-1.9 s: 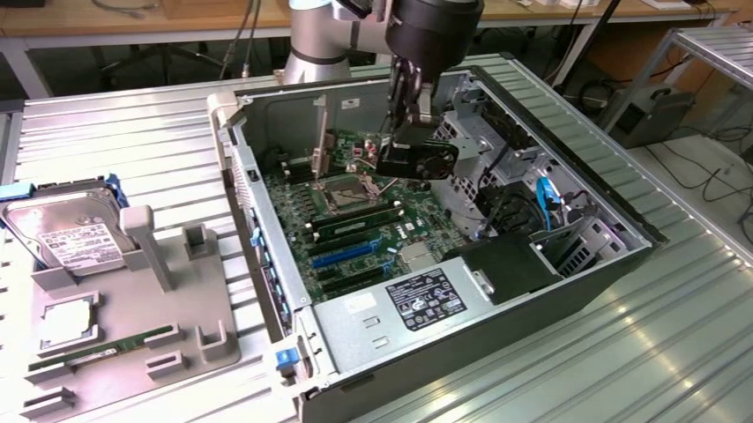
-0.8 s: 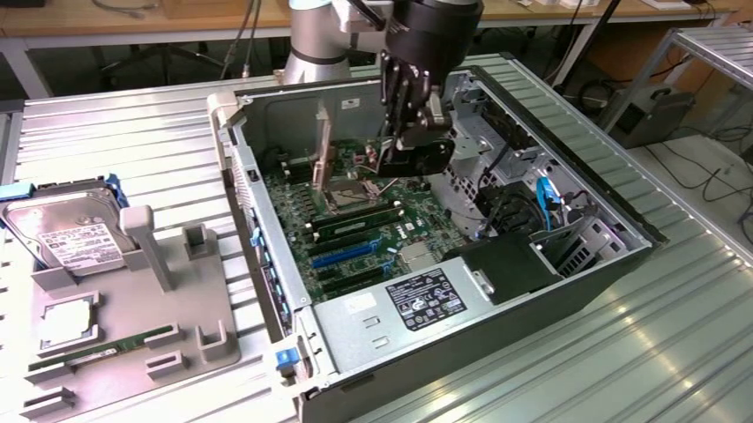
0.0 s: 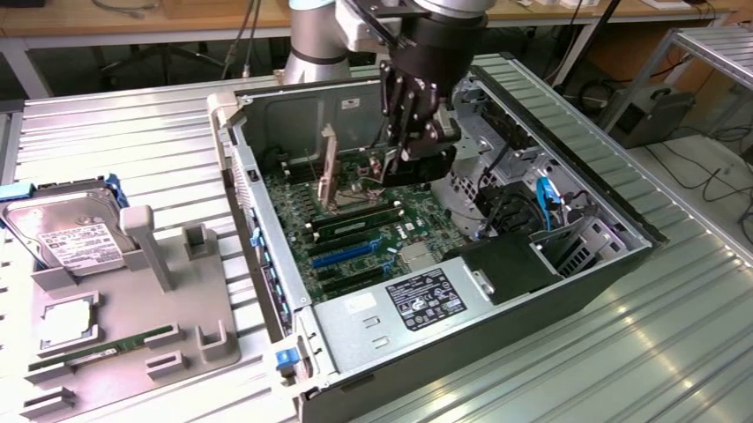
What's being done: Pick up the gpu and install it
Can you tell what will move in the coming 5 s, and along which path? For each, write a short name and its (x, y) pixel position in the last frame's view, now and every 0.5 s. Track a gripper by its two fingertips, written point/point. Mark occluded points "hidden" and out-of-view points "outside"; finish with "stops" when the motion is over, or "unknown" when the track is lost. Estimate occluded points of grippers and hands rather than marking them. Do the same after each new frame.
graphics card with black fan: (392, 168) (382, 183) (372, 197) (363, 212) (353, 227) (350, 231) (348, 233) stops
gripper: (456, 158)/(461, 168) (454, 170)/(459, 179) (445, 174)/(450, 184) (428, 195)/(433, 205) (412, 217)/(416, 226) (406, 223)/(410, 233) (406, 224)/(410, 233) (406, 225)/(410, 234) stops

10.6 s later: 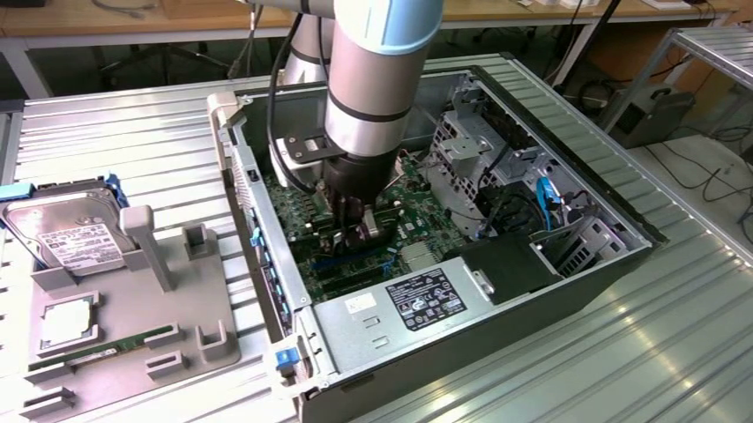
gripper: (398, 231)/(403, 244) (398, 227)/(405, 244) (401, 213)/(408, 231) (402, 211)/(408, 224) (404, 216)/(405, 218) (405, 217)/(405, 217) (405, 217)/(405, 217) (405, 217)/(405, 217) (403, 220)/(403, 220) (401, 224)/(401, 225) (400, 227)/(400, 227)

